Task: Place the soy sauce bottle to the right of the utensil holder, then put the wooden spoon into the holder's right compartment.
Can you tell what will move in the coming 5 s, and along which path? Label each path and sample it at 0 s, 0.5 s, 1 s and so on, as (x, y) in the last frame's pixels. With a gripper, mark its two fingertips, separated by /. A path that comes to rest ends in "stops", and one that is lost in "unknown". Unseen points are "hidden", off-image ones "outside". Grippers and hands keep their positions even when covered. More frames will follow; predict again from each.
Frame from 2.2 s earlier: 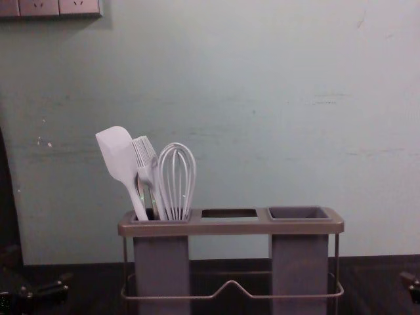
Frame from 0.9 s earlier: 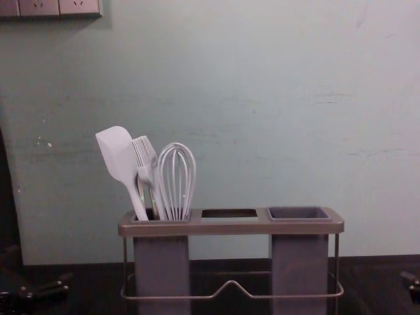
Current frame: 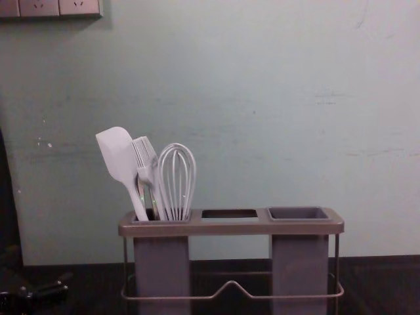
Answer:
right gripper: outside outside outside outside outside outside outside (413, 284)/(419, 270) outside outside (417, 223)/(419, 218)

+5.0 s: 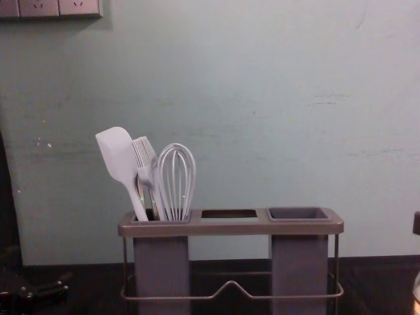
soy sauce bottle with red cap: (419, 279) (409, 266) (384, 264) (372, 263) stops
right gripper: (417, 223)/(419, 218) (393, 216)/(414, 210) (364, 215)/(389, 209) (351, 211)/(376, 204) (355, 183)/(387, 173) (354, 174)/(396, 158) (346, 236)/(389, 218) (352, 283)/(393, 275) (349, 287)/(387, 285) outside outside

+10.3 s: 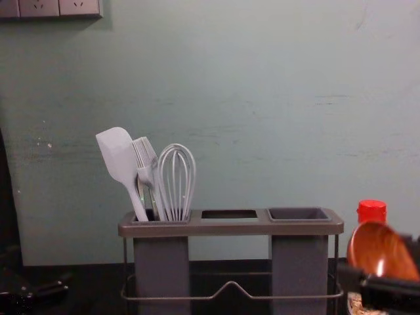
wooden spoon: (394, 279) (398, 267) (404, 233) (408, 98) (348, 94) (303, 101) (279, 117) (275, 144) (277, 172) (283, 188) (289, 201)
right gripper: (345, 277)/(402, 245) (351, 265)/(406, 233) (360, 232)/(415, 203) (364, 85)/(419, 62) (299, 35)/(355, 16) (260, 48)/(311, 30) (239, 69)/(288, 49) (235, 98)/(283, 77) (239, 130)/(286, 108) (247, 148)/(294, 125) (255, 155)/(304, 131)

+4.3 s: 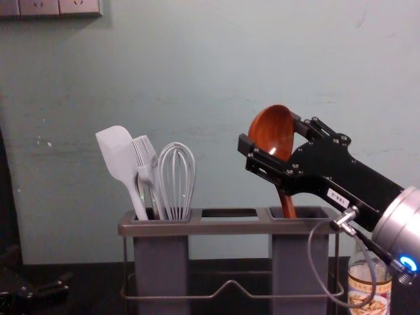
wooden spoon: (280, 184) (288, 194) (284, 216) stops
right gripper: (243, 144)/(290, 121) (253, 154)/(301, 132) (255, 150)/(308, 124) (274, 153)/(332, 125) (303, 176)/(364, 144) (350, 251)/(414, 214) outside outside outside (397, 257)/(419, 244) (375, 238)/(419, 227)

